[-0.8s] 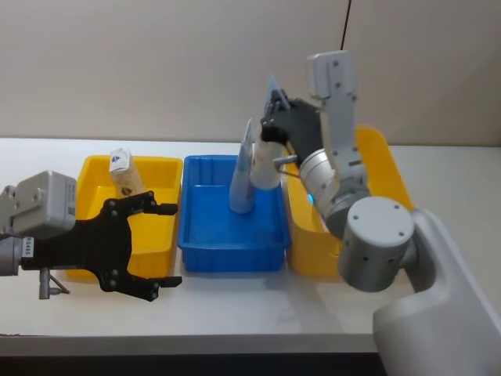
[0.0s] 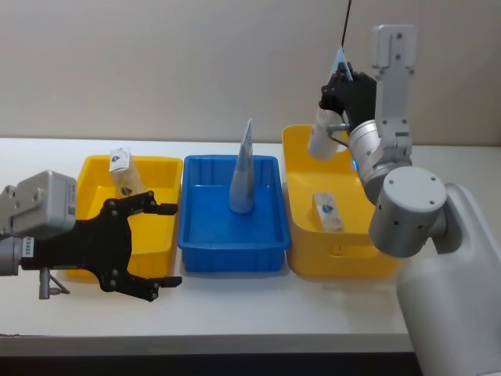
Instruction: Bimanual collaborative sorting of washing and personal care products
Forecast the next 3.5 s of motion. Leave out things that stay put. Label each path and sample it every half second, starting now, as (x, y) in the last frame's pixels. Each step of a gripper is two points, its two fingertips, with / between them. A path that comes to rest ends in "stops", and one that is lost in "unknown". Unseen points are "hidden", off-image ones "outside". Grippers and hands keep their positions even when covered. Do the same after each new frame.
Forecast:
white refill pouch with light blue top: (330, 110) (346, 116) (359, 157) (364, 187) stops
robot's right gripper: (344, 65)/(346, 65) (359, 74)/(361, 74) (370, 79)/(374, 79) (365, 80)/(389, 80) (343, 84)/(390, 82) (321, 99)/(371, 91) (303, 129)/(352, 114) (297, 138)/(346, 120)

